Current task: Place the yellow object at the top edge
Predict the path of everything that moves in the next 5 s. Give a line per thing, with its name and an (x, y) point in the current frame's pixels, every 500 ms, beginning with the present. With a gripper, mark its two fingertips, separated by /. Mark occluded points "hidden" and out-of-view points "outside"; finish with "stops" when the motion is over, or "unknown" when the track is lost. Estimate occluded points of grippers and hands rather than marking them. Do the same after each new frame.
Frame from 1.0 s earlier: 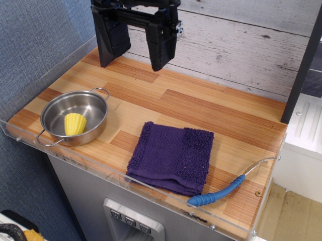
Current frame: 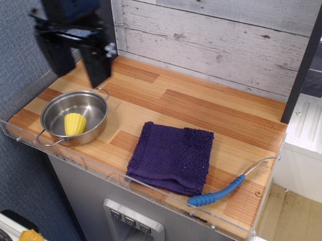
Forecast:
yellow toy corn: (75, 125) (75, 125) (75, 125) (75, 125) (75, 125) (75, 125) (75, 125) (71, 130) (69, 134) (53, 110) (74, 71)
steel pot with handles: (74, 118) (74, 118) (74, 118) (74, 118) (74, 118) (74, 118) (74, 118) (74, 123) (77, 126) stops
black robot gripper: (66, 73)/(97, 85) (53, 76)/(85, 90) (55, 86)/(88, 98) (65, 103)/(91, 116) (67, 120)/(88, 135) (52, 116)/(73, 132) (50, 116)/(72, 133) (52, 128)/(78, 141) (59, 140)/(74, 146) (40, 116)/(58, 122) (61, 78)/(79, 84)

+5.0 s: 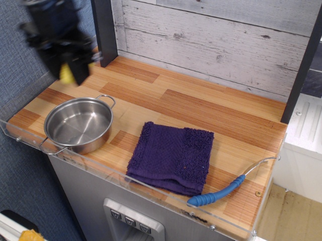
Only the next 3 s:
yellow toy corn: (74, 71) (162, 80) (222, 92) (205, 113) (198, 117) (200, 115) (202, 113)
black robot gripper: (61, 78)/(79, 84) (152, 88)/(171, 95) (209, 101)/(229, 108) (192, 122)/(211, 129) (186, 125)/(204, 133) (184, 122)/(208, 132) (182, 117)/(214, 130)

